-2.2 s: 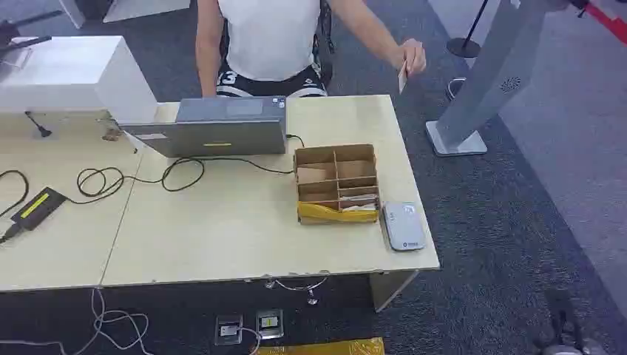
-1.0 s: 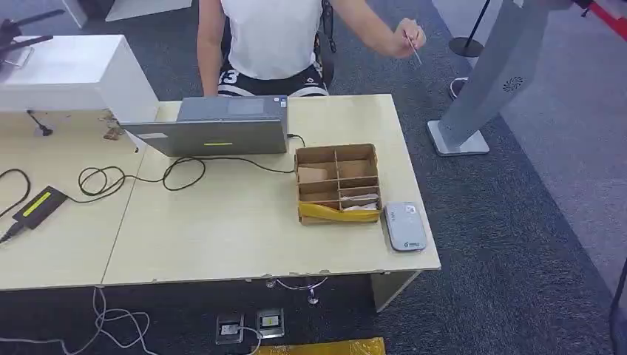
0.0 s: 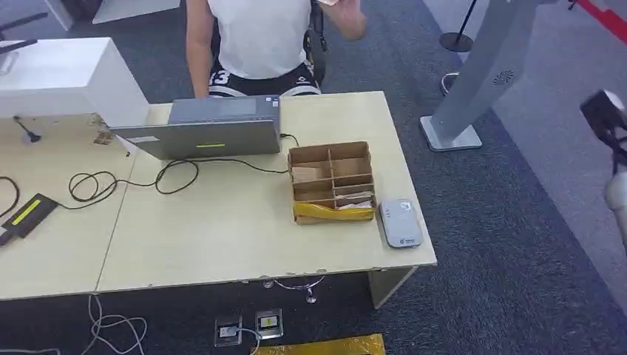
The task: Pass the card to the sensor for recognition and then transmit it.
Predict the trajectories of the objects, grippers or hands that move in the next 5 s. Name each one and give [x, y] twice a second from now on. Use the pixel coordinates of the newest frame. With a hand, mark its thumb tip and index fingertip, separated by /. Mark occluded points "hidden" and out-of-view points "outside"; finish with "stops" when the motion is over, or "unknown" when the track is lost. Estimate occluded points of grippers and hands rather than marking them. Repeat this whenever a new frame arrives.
light ID card: [328, 1] [346, 38] [365, 76] [383, 113] [378, 117] [378, 113] [380, 111] [427, 150] [444, 175] [439, 188] [427, 198]
right robot hand: outside outside outside [385, 130]/[393, 58] [374, 123]/[374, 84] [379, 115]/[377, 102] [382, 115]/[380, 101] [430, 155]/[433, 139] [447, 179]/[451, 161] [441, 193]/[446, 174] [429, 204]/[433, 188]
human hand on the left: [327, 5]/[338, 1] [341, 36]/[351, 34] [355, 66]/[364, 66] [369, 97]/[377, 99] [359, 116]/[367, 119] [361, 116]/[370, 118] [357, 113]/[367, 123] [355, 111]/[372, 122] stops

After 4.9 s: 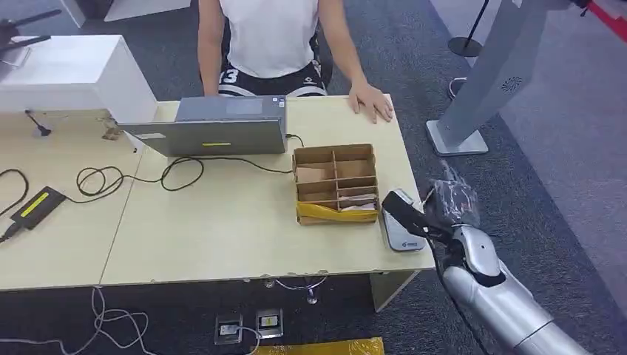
light ID card: [429, 197] [419, 202] [409, 208] [406, 209] [413, 189] [430, 139] [414, 111] [376, 101] [367, 102] [375, 97] hidden
right robot hand: [431, 203]/[435, 186] [421, 208]/[424, 193] [411, 214]/[414, 201] [408, 215]/[411, 202] [416, 194]/[419, 178] [436, 139]/[439, 118] [418, 109]/[419, 89] [383, 99]/[382, 78] [375, 101]/[379, 78] [379, 104]/[390, 69] [394, 107]/[402, 48]
human hand on the left: [355, 111]/[374, 122] [355, 111]/[374, 122] [355, 111]/[374, 122] [355, 111]/[374, 122] [352, 104]/[371, 116] [345, 88]/[361, 104] [338, 66]/[349, 86] [347, 86]/[360, 98] [364, 99]/[371, 101] [369, 98]/[379, 95] [371, 104]/[381, 107]

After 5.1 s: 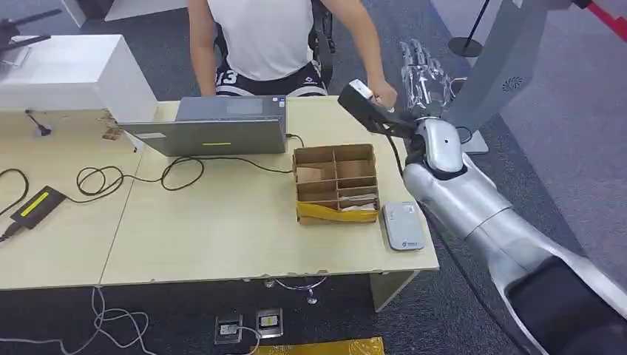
right robot hand: [398, 108]/[405, 43] [370, 163]/[365, 97] [342, 218]/[326, 150] [335, 230]/[330, 167] [345, 225]/[343, 165] [357, 220]/[361, 164] [368, 220]/[375, 168] [373, 219]/[379, 174] [372, 219]/[378, 173] [366, 220]/[373, 171] [361, 220]/[368, 169]

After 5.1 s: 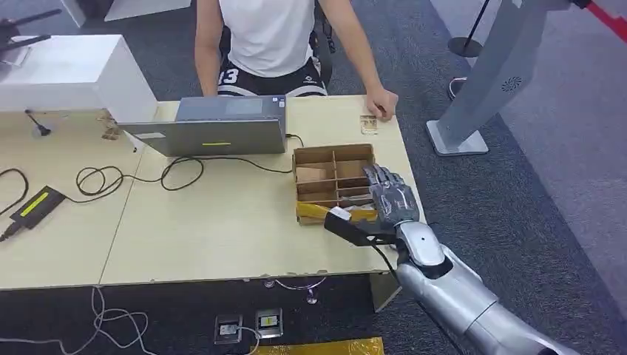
brown card: [358, 199] [358, 199] [357, 197] [355, 194] [357, 184] [374, 144] [389, 109] [396, 97] [404, 84] [372, 112] [338, 141]
right robot hand: [360, 221]/[367, 169] [364, 209]/[368, 187] [362, 202]/[360, 186] [359, 198]/[358, 181] [361, 187]/[360, 168] [380, 146]/[380, 124] [396, 111]/[397, 86] [404, 102]/[406, 75] [411, 92]/[414, 65] [416, 104]/[419, 51] [427, 105]/[437, 33]
human hand on the left: [376, 116]/[384, 120] [376, 116]/[384, 120] [376, 116]/[384, 120] [376, 116]/[384, 120] [376, 113]/[384, 117] [376, 102]/[385, 105] [377, 92]/[387, 95] [386, 91]/[396, 91] [395, 90]/[406, 88] [373, 110]/[378, 116] [348, 137]/[354, 146]

